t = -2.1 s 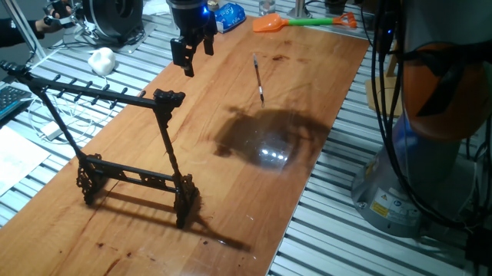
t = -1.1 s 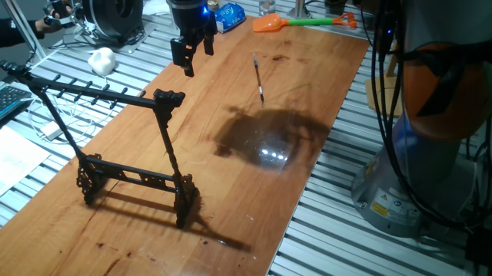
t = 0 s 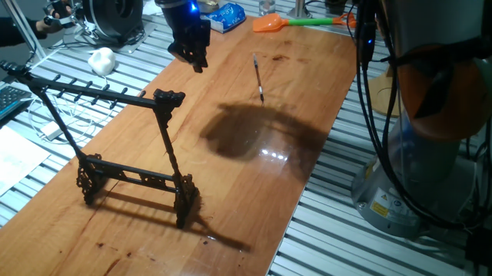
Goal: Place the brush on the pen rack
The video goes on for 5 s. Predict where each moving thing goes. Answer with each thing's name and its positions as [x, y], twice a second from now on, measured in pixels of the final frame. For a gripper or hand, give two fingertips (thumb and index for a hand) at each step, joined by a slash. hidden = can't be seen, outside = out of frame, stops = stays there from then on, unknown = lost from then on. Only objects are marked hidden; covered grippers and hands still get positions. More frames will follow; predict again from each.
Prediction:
thin brown calligraphy brush: [258, 80] [258, 80] [258, 80] [258, 80] [258, 80] [258, 80] [258, 80] [260, 77] [255, 76] [246, 69] [238, 58]
human hand on the left: [55, 21]/[62, 26] [55, 21]/[62, 26] [26, 8]/[35, 10] [28, 2]/[38, 5] [43, 4]/[51, 7] [52, 3]/[59, 7] outside outside outside outside outside
human hand on the right: outside outside outside outside outside outside [255, 59]/[249, 61] [256, 58]/[250, 57] [254, 58]/[249, 56] [251, 55]/[247, 55] [248, 52]/[245, 51]
gripper: [199, 71]/[204, 66] [201, 69]/[201, 69] [201, 69]/[201, 69] [201, 68]/[201, 68] [212, 65]/[215, 63] [230, 63]/[232, 61] [244, 55]/[244, 55] [250, 48]/[250, 48] [241, 48]/[241, 48] [231, 49]/[231, 49] [230, 50]/[233, 49]

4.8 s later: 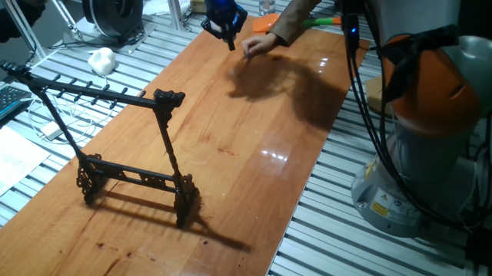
thin brown calligraphy brush: [241, 63] [234, 51] [246, 62] [248, 59] [247, 52] [246, 47] [245, 49] [244, 52] [232, 49] [222, 48] [218, 52]
gripper: [231, 49]/[231, 49] [230, 52]/[238, 49] [241, 50]/[249, 46] [228, 52]/[238, 49] [228, 60]/[240, 57] [234, 61]/[250, 56] [240, 61]/[249, 58] [244, 59]/[246, 58] [231, 56]/[234, 55] [223, 57]/[226, 56] [219, 60]/[222, 59]

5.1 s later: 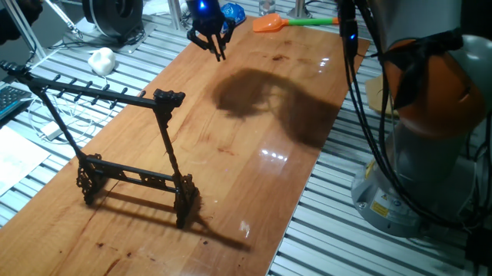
thin brown calligraphy brush: [218, 51] [217, 51] [216, 51] [204, 53] [189, 55] [172, 61] [165, 73] [160, 78] [154, 83] [149, 86] [151, 86]
human hand on the left: outside outside outside outside [46, 2]/[51, 5] [42, 5]/[46, 8] [38, 9]/[43, 11] [37, 10]/[42, 12] [36, 9]/[42, 11] [37, 9]/[43, 11] [44, 10]/[50, 13]
gripper: [220, 59]/[222, 58] [219, 59]/[222, 58] [219, 59]/[222, 58] [210, 61]/[213, 60] [190, 61]/[192, 61] [175, 66]/[178, 66] [166, 77]/[170, 76] [157, 89]/[161, 89] [151, 95]/[154, 95] [151, 91]/[155, 91] [152, 91]/[155, 90]

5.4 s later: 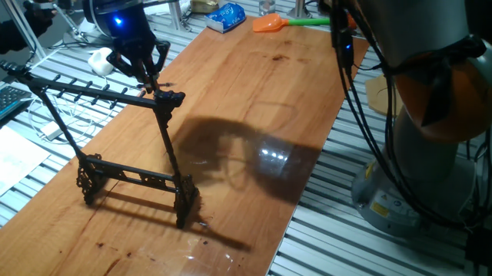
thin brown calligraphy brush: [152, 85] [149, 86] [143, 86] [143, 88] [145, 91] [143, 88] [143, 89] [144, 91] stops
human hand on the left: [50, 11]/[56, 14] [45, 9]/[50, 13] [41, 9]/[47, 12] stops
gripper: [152, 90]/[155, 90] [147, 91]/[151, 91] [140, 92]/[143, 91] [138, 90]/[142, 90] [139, 95]/[143, 95] [138, 92]/[141, 91] [137, 93]/[140, 93] stops

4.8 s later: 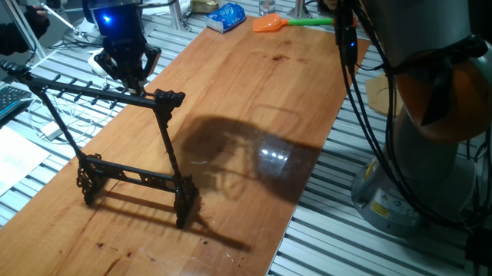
thin brown calligraphy brush: [145, 94] [144, 95] [144, 100] [145, 117] [146, 134] [146, 159] [164, 144] [157, 132] [155, 129] stops
gripper: [137, 97]/[141, 97] [135, 98]/[138, 98] [138, 103]/[141, 102] [139, 106]/[142, 105] [138, 106]/[142, 105] [136, 103]/[140, 103] [134, 101]/[138, 100] [133, 95]/[136, 95] [140, 80]/[140, 80] [152, 68]/[152, 68] [153, 68]/[153, 68]

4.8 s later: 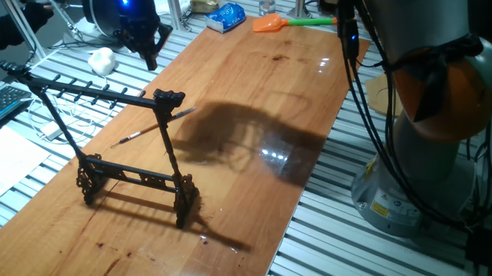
thin brown calligraphy brush: [155, 127] [155, 127] [155, 127] [155, 127] [155, 127] [155, 127] [155, 127] [155, 127] [155, 127] [155, 127] [168, 107]
human hand on the right: outside outside [328, 16]/[322, 15] [325, 20]/[319, 23] [323, 19]/[318, 18] outside [323, 17]/[318, 15] [315, 30]/[306, 31] [266, 64]/[257, 63] [192, 110]/[184, 105] [190, 97]/[187, 96]
gripper: [153, 68]/[153, 68] [153, 68]/[153, 68] [153, 68]/[153, 68] [150, 69]/[154, 70] [145, 75]/[154, 78] [143, 77]/[156, 82] [146, 80]/[159, 85] [148, 82]/[162, 87] [148, 84]/[161, 90] [145, 86]/[158, 92] [149, 89]/[162, 95]

